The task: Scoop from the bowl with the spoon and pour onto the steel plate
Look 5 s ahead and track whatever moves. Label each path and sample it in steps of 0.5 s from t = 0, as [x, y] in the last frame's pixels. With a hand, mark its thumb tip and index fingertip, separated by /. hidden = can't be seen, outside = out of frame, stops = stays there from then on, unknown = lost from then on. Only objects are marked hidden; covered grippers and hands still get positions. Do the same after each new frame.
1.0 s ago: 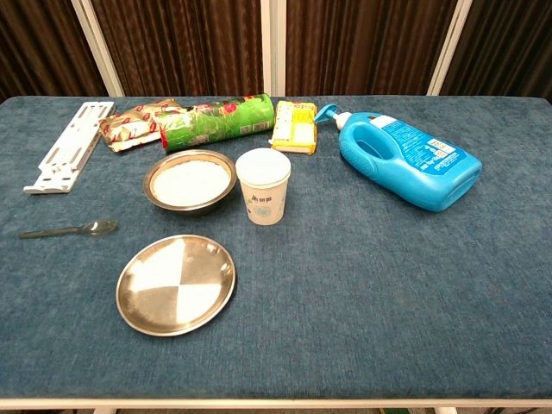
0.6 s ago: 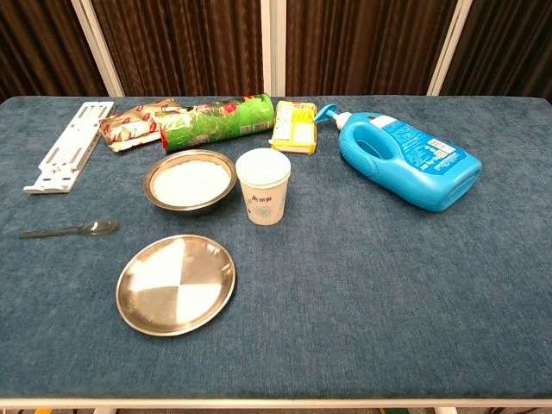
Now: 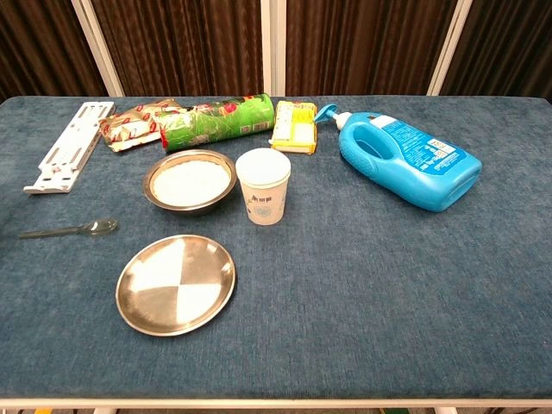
clear plastic spoon: [74, 229] [74, 229] [74, 229] [74, 229] [74, 229] [73, 232] [66, 218] [94, 167] [129, 148] [151, 155] [165, 171]
five-fingered robot hand: outside [41, 223]/[47, 198] [50, 241]/[55, 225] [51, 242]/[56, 227] [53, 241]/[59, 226] [50, 240]/[51, 229] [41, 222]/[44, 212] [68, 166]/[73, 157] [104, 139]/[110, 130] [128, 144]/[133, 134] [142, 160]/[149, 151]

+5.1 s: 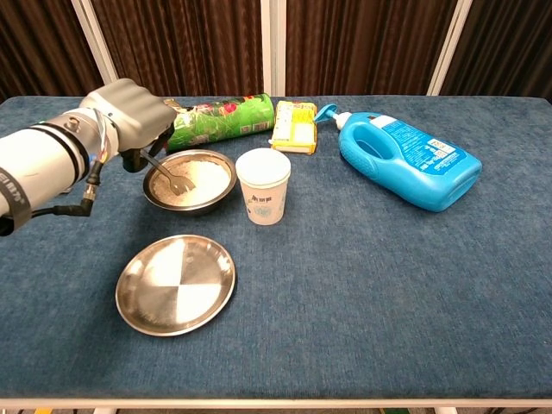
clear plastic spoon: [167, 174] [173, 170] [163, 152] [194, 130] [229, 135] [235, 126] [233, 130] [235, 132] [204, 171] [164, 239] [177, 270]
five-fingered robot hand: [145, 163]/[152, 154] [145, 162]/[149, 154] [138, 152]/[141, 143] [167, 128]/[171, 120] [201, 127]/[206, 119] [208, 110]/[214, 100] [210, 107]/[219, 98] [209, 111]/[218, 102] [174, 157]/[182, 147] [139, 227]/[148, 219] [116, 229]/[131, 203]

